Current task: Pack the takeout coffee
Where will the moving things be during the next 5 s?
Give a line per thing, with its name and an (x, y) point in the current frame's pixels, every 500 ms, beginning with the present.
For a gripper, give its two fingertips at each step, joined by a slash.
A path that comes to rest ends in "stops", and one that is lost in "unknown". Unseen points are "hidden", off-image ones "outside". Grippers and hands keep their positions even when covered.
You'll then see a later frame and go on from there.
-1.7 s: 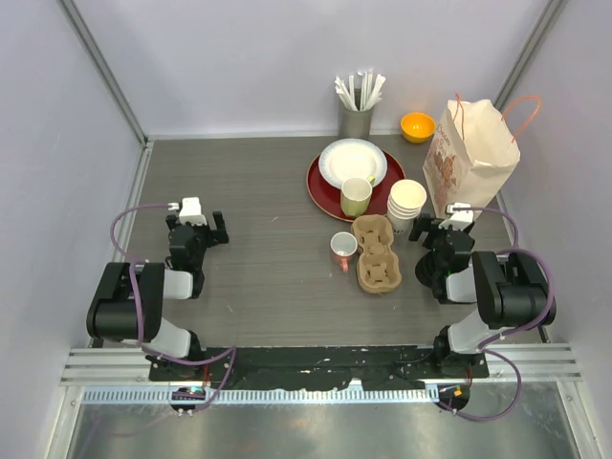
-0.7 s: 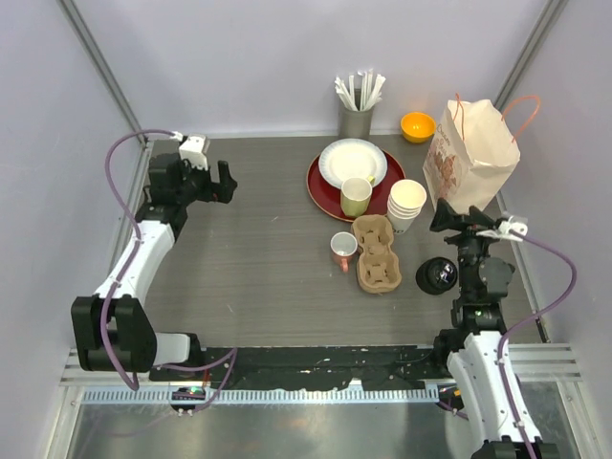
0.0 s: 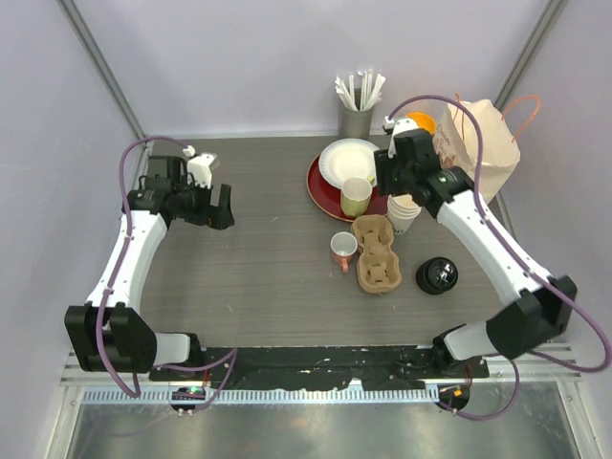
robot's left gripper: (204, 214)/(233, 221) (204, 214)/(232, 221) (204, 214)/(232, 221) (204, 214)/(232, 221) (204, 211)/(232, 217) (208, 210)/(235, 216) (315, 175)/(329, 175) (369, 182)/(382, 179) (383, 192)/(393, 189) stops
robot's right gripper: (381, 184)/(400, 181) (386, 204)/(399, 200) (394, 199)/(394, 199) (396, 193)/(396, 193) (400, 189)/(400, 189) (404, 179)/(404, 179) (400, 190)/(400, 190) stops

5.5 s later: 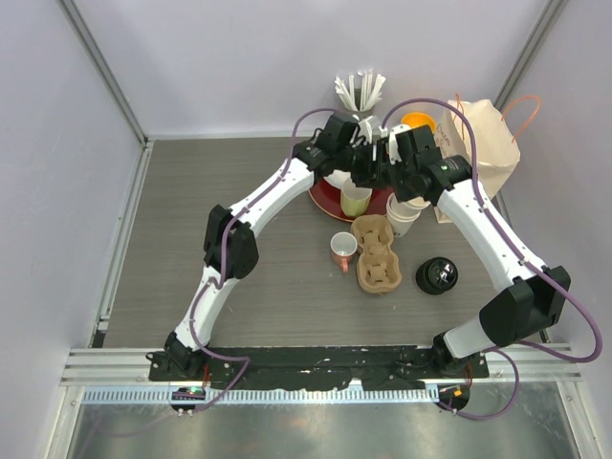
robot's left gripper: (389, 188)/(401, 185) (392, 189)/(403, 186) (393, 188)/(402, 186) (391, 188)/(399, 185) (386, 187)/(394, 184) (391, 188)/(399, 185) (392, 187)/(399, 185) (392, 189)/(398, 188) (393, 191)/(398, 190) (393, 192)/(398, 191) (388, 197)/(394, 196)

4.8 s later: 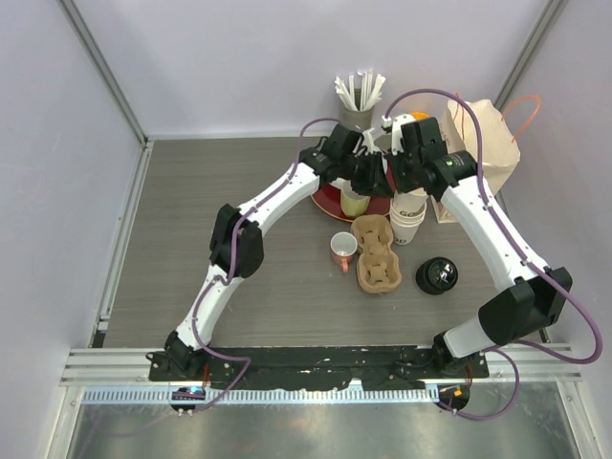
white paper cup: (410, 194) (412, 195) (416, 173) (352, 163) (287, 225) (265, 244) stops
robot's left gripper: (389, 196)/(394, 195) (390, 191)/(396, 190) (381, 186)/(394, 185) (289, 144)/(313, 140) (207, 164)/(234, 158) (207, 178)/(234, 176) (207, 177)/(234, 175) (206, 180)/(234, 179) (206, 185)/(233, 184) stops
robot's right gripper: (399, 183)/(399, 183) (404, 181)/(404, 181) (410, 160)/(410, 160) (352, 152)/(352, 152) (278, 228)/(278, 228) (256, 249)/(256, 249) (256, 259)/(259, 244) (288, 199)/(303, 180) (386, 201)/(403, 196) (390, 206)/(398, 203) (390, 206)/(396, 205)

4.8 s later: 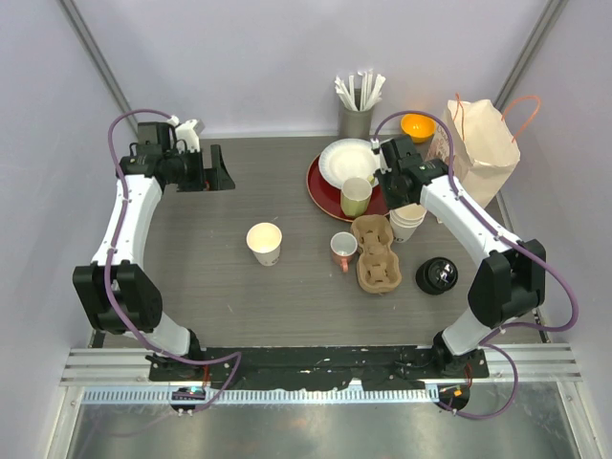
white paper cup: (407, 213) (410, 212) (413, 211) (399, 213) (357, 220) (315, 227) (313, 235) (312, 239) (311, 243) stops
robot's right gripper: (390, 206)/(396, 204) (393, 206)/(393, 206) (401, 207)/(401, 206) (407, 196)/(407, 196) (336, 181)/(337, 181) (305, 230)/(305, 229) (304, 243)/(304, 243) (303, 245)/(303, 245) (301, 248)/(301, 247) (298, 257)/(304, 246) (336, 207)/(352, 196)

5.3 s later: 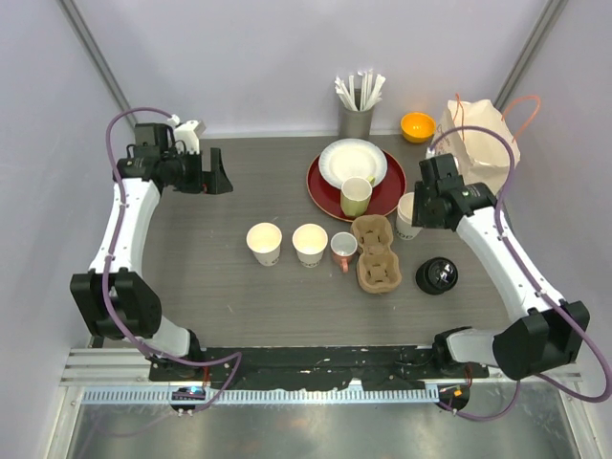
black cup lid: (438, 273) (438, 273) (438, 273) (438, 273) (438, 273) (438, 273) (438, 271) (439, 269) (441, 261) (436, 228) (385, 194)
robot's right gripper: (419, 223)/(436, 223) (435, 251)/(445, 255) (456, 265)/(463, 272) (450, 281)/(454, 286) (452, 281)/(457, 288) (449, 281)/(453, 285) (448, 282)/(453, 288) (448, 283)/(449, 284) (452, 274)/(453, 275) (458, 245)/(459, 246) (387, 186)/(388, 187)

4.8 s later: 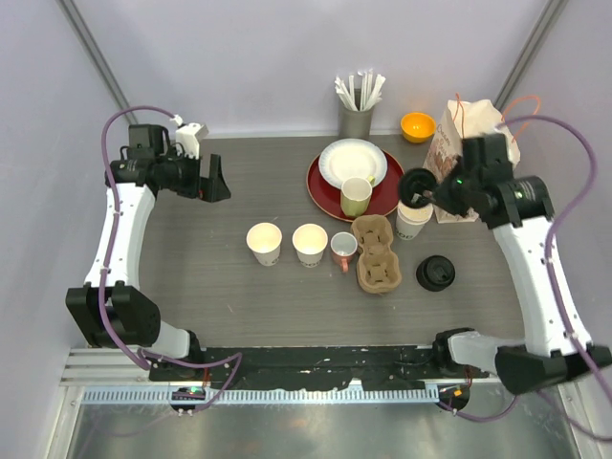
black cup lid: (417, 187) (312, 208) (310, 225) (310, 233) (310, 232) (310, 236) (309, 235) (311, 231) (314, 228) (315, 231) (314, 236)
robot's left gripper: (202, 187)/(230, 193) (194, 193)/(224, 199) (196, 195)/(225, 200) (197, 195)/(226, 200) (197, 195)/(226, 200) (198, 195)/(226, 200) (198, 195)/(226, 200) (238, 194)/(257, 198) (279, 207)/(290, 209) (290, 217)/(298, 216) (290, 224)/(296, 223)
robot's right gripper: (431, 199)/(432, 200) (327, 207)/(328, 207) (319, 226)/(320, 226) (323, 230)/(324, 230) (325, 231)/(326, 231) (325, 232)/(326, 232) (324, 232)/(325, 232) (323, 228)/(324, 228) (330, 223)/(331, 223) (331, 226)/(332, 225) (328, 232)/(329, 232)

